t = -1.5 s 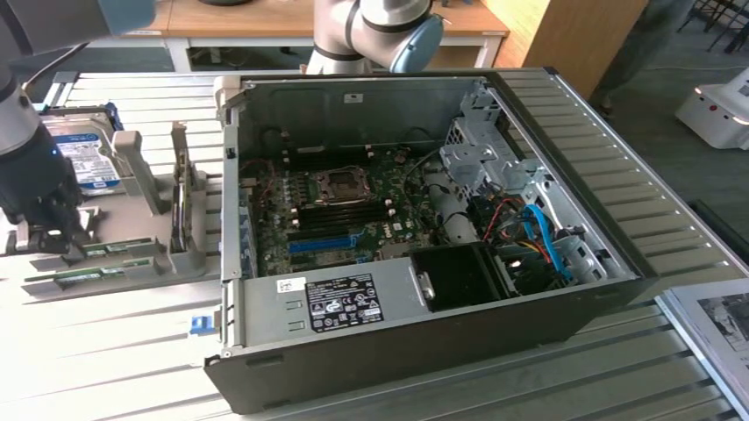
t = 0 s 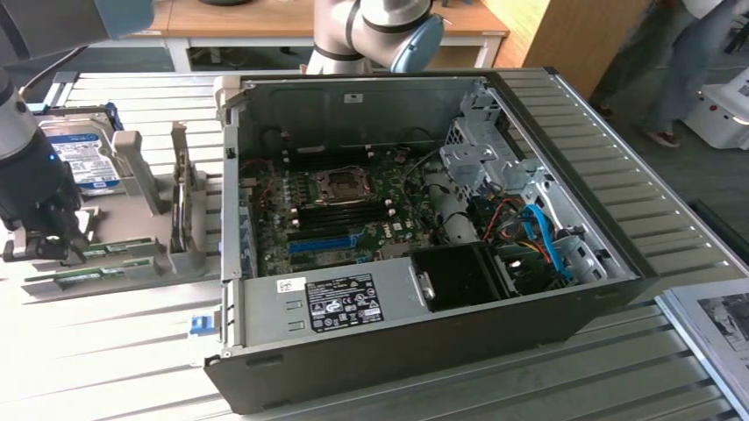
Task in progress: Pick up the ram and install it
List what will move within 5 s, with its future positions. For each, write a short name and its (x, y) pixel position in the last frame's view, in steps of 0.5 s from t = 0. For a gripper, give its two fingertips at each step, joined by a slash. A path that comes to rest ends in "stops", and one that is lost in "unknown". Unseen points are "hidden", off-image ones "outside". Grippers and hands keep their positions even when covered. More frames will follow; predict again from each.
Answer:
black two-finger gripper: (73, 263)/(77, 248) (74, 264)/(78, 249) (76, 266)/(80, 251) (78, 268)/(83, 253) (79, 269)/(84, 254) (80, 270)/(85, 254) (80, 270)/(85, 255) (81, 271)/(85, 256) (83, 271)/(87, 256) (88, 271)/(92, 256) (93, 271)/(96, 256)

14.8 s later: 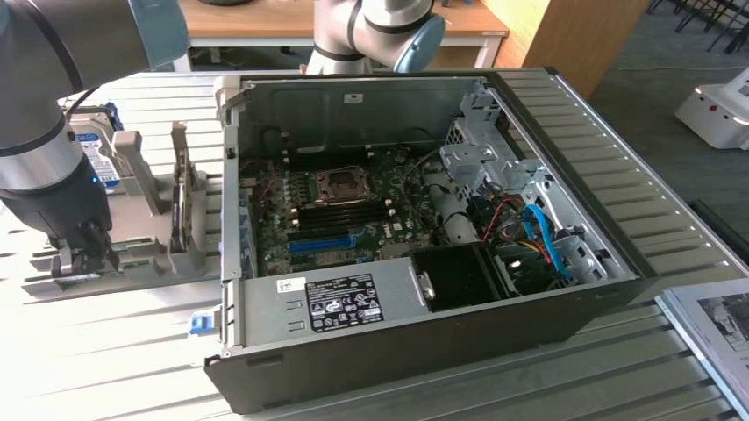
green RAM stick: (90, 274) (90, 274) (90, 274) (89, 273) (87, 271) (85, 267) (82, 264) (79, 261) (76, 258) (73, 255) (70, 252)
black two-finger gripper: (108, 271)/(109, 268) (108, 271)/(109, 268) (107, 271)/(109, 268) (107, 270)/(108, 266) (105, 267)/(106, 264) (102, 264)/(104, 260) (99, 261)/(101, 257) (97, 258)/(98, 254) (94, 254)/(95, 251) (91, 251)/(92, 247) (88, 247)/(89, 244)

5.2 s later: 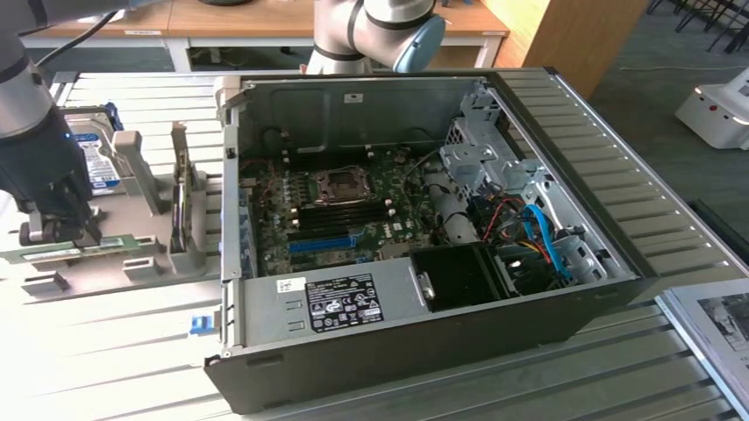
green RAM stick: (69, 250) (66, 247) (64, 243) (61, 239) (58, 236) (56, 232) (53, 228) (50, 225) (47, 220) (44, 216) (40, 210)
black two-finger gripper: (87, 246)/(88, 242) (84, 242)/(85, 238) (81, 238)/(82, 235) (78, 235)/(80, 231) (76, 231)/(77, 228) (73, 227)/(74, 224) (71, 224)/(72, 220) (68, 220)/(69, 216) (64, 215)/(66, 211) (61, 210)/(62, 207) (57, 205)/(58, 202)

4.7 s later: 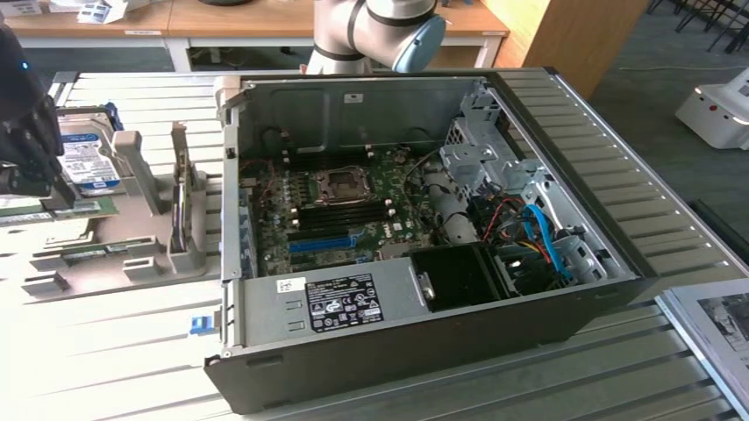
green RAM stick: (42, 214) (38, 208) (34, 202) (30, 197) (26, 192) (23, 187) (19, 181) (15, 175) (12, 170) (8, 164) (5, 159)
black two-finger gripper: (60, 208)/(61, 205) (55, 203)/(56, 200) (50, 198)/(51, 194) (47, 191)/(48, 187) (43, 186)/(44, 182) (39, 181)/(40, 177) (35, 175)/(37, 172) (31, 170)/(32, 166) (27, 164)/(28, 160) (22, 158)/(24, 154) (19, 153)/(20, 150)

